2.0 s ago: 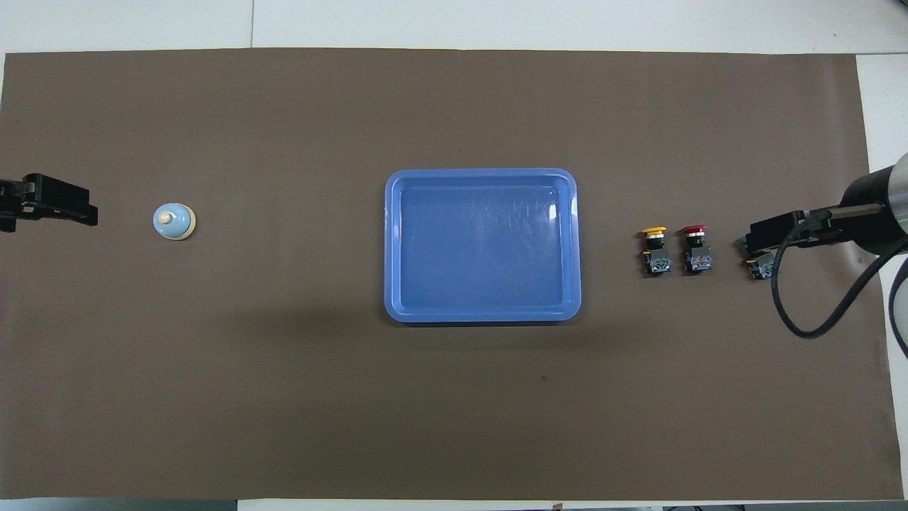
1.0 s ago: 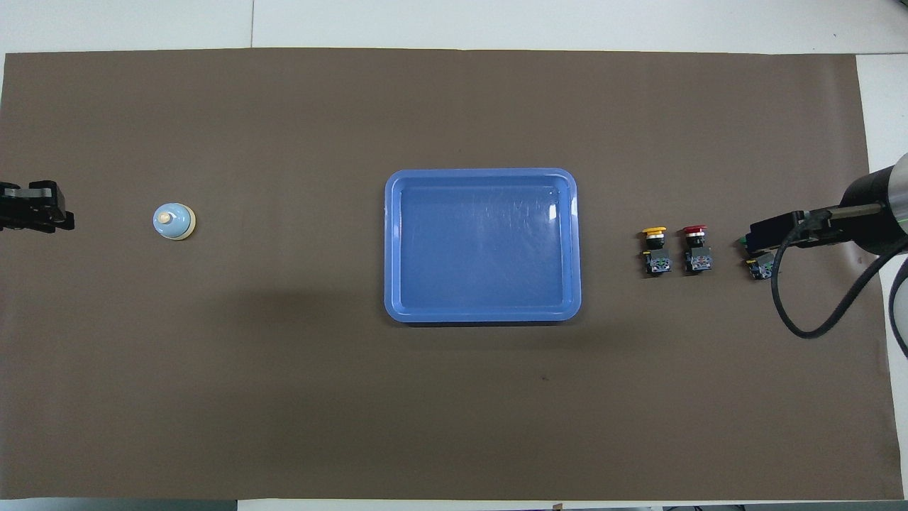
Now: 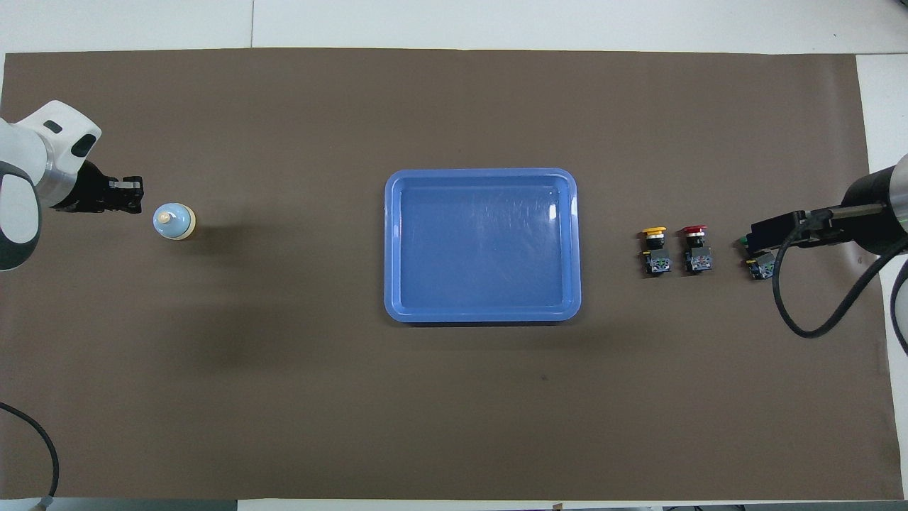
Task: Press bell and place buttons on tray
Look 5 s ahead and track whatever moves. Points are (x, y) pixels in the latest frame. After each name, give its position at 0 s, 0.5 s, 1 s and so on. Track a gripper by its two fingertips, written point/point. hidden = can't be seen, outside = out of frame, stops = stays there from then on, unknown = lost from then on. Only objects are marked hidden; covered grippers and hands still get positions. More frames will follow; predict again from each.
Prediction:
green push button: (758, 257) (758, 257) (758, 257) (758, 257) (758, 257) (758, 257) (758, 257) (758, 257) (758, 257) (752, 253) (722, 230)
robot's left gripper: (132, 204)/(131, 204) (159, 217)/(158, 218) (134, 208)/(121, 211) (101, 230)/(30, 239) (105, 239)/(32, 248) (96, 235)/(21, 243) (110, 235)/(34, 241) (100, 235)/(23, 241) stops
robot's right gripper: (839, 235)/(765, 241) (859, 237)/(785, 239) (863, 236)/(789, 237) (872, 219)/(807, 213) (813, 219)/(759, 217) (793, 238)/(743, 247) (799, 238)/(751, 249) (788, 240)/(742, 252) (774, 247)/(738, 257) (759, 234)/(743, 240) (691, 214)/(672, 216)

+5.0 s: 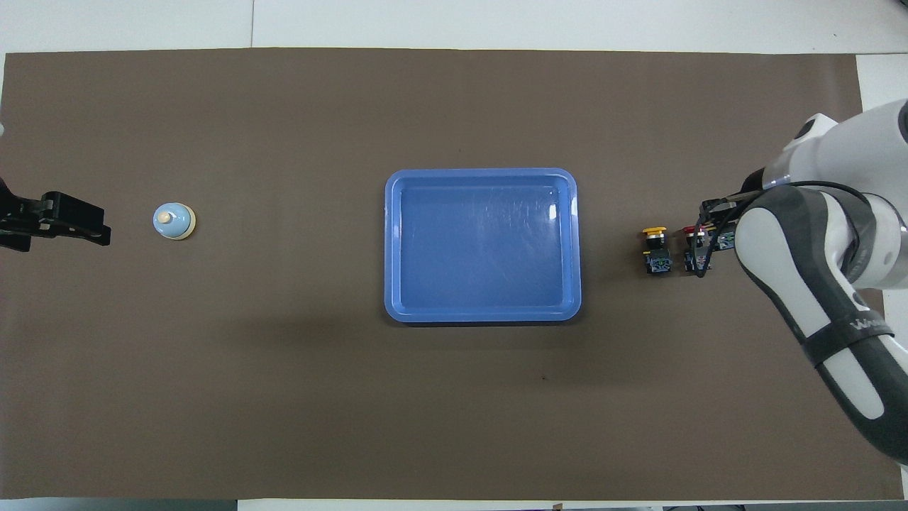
green push button: (721, 229) (541, 243) (528, 239) (526, 251) (525, 258) stops
red push button: (697, 250) (697, 250) (697, 250) (697, 250) (697, 250) (697, 250) (697, 250) (697, 250) (697, 250) (698, 248) (666, 244)
robot's right gripper: (683, 215)/(663, 216) (552, 248)/(533, 245) (541, 241)/(524, 238) (533, 244)/(516, 241) (547, 249)/(511, 248) (658, 210)/(606, 216) (756, 221)/(707, 231) (747, 238)/(699, 248) (739, 244)/(692, 253) (730, 249)/(687, 258) (718, 245)/(697, 248)

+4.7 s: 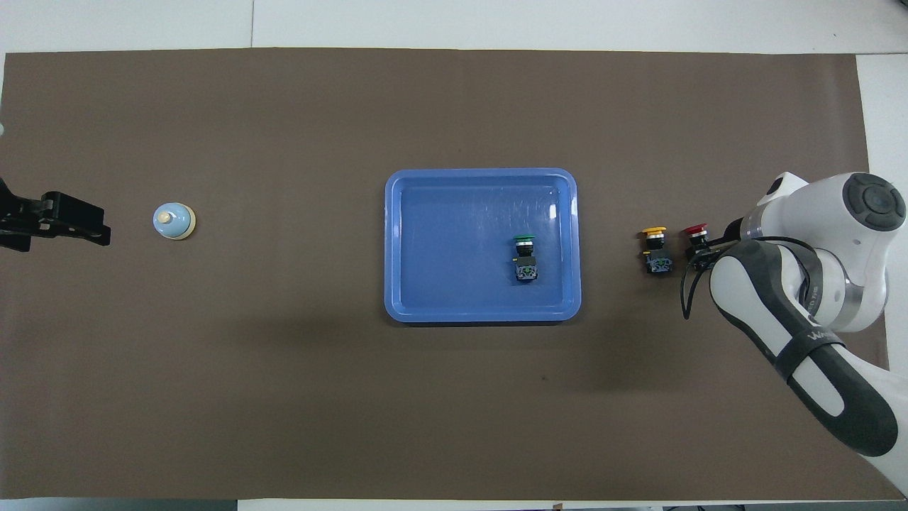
red push button: (699, 247) (635, 242) (597, 238) hidden (485, 251) stops
robot's right gripper: (719, 251)/(693, 257) (692, 236)/(670, 238) (562, 264)/(540, 261) (502, 272)/(480, 268) (502, 261)/(481, 260) (502, 253)/(476, 253) (565, 225)/(512, 228) (685, 213)/(632, 217) (682, 238)/(632, 242) (683, 247)/(636, 251) (665, 256)/(644, 258)

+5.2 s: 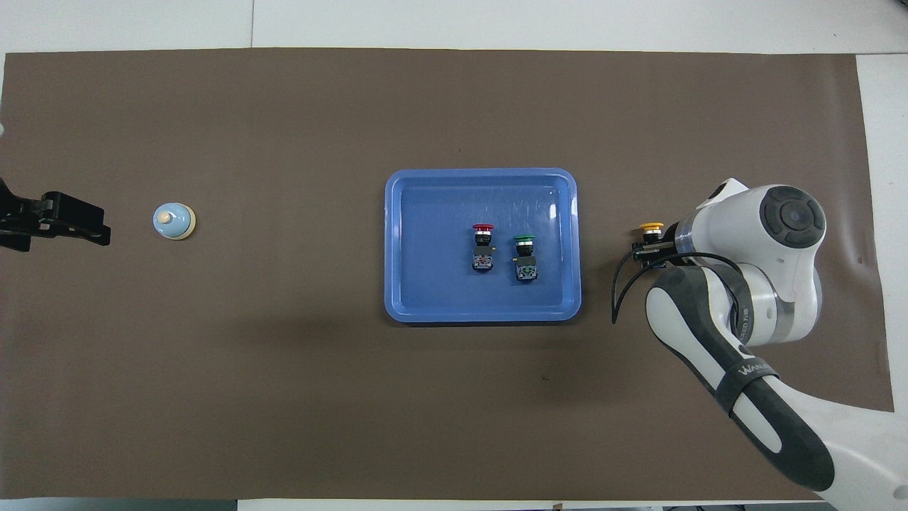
yellow push button: (653, 247) (588, 233) hidden hidden hidden hidden hidden (436, 260) stops
robot's right gripper: (664, 252)/(643, 254) (573, 250)/(550, 247) (487, 247)/(464, 244) (468, 242)/(446, 240) (469, 239)/(446, 241) (459, 250)/(438, 254) (456, 261)/(422, 268) (543, 211)/(484, 217) (696, 198)/(625, 203) (762, 231)/(687, 235) (827, 225)/(752, 219)

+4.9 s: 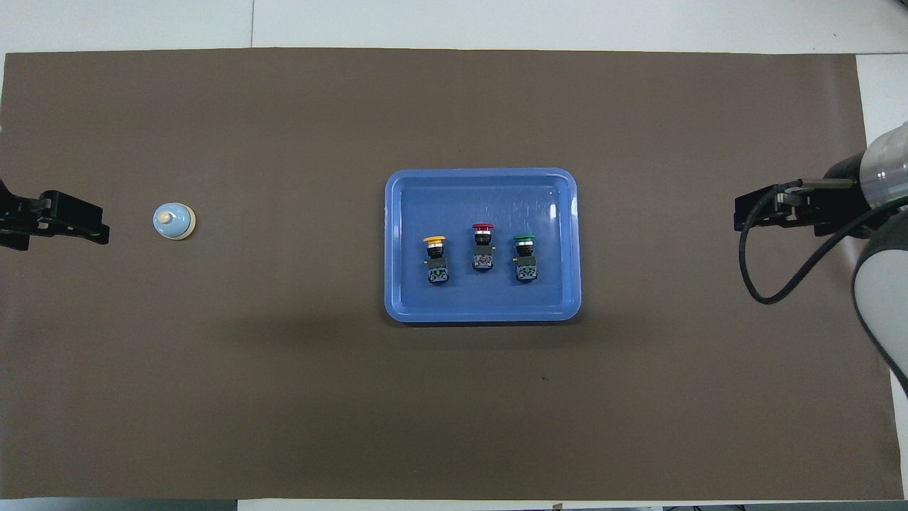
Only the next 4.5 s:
robot's left gripper: (96, 234)/(18, 241) (94, 217)/(17, 223) (116, 210)/(48, 214) (130, 207)/(110, 209) (145, 208)/(145, 208) (156, 208)/(156, 208) (114, 201)/(89, 204) (84, 233)/(12, 239) (75, 233)/outside (77, 230)/(0, 234)

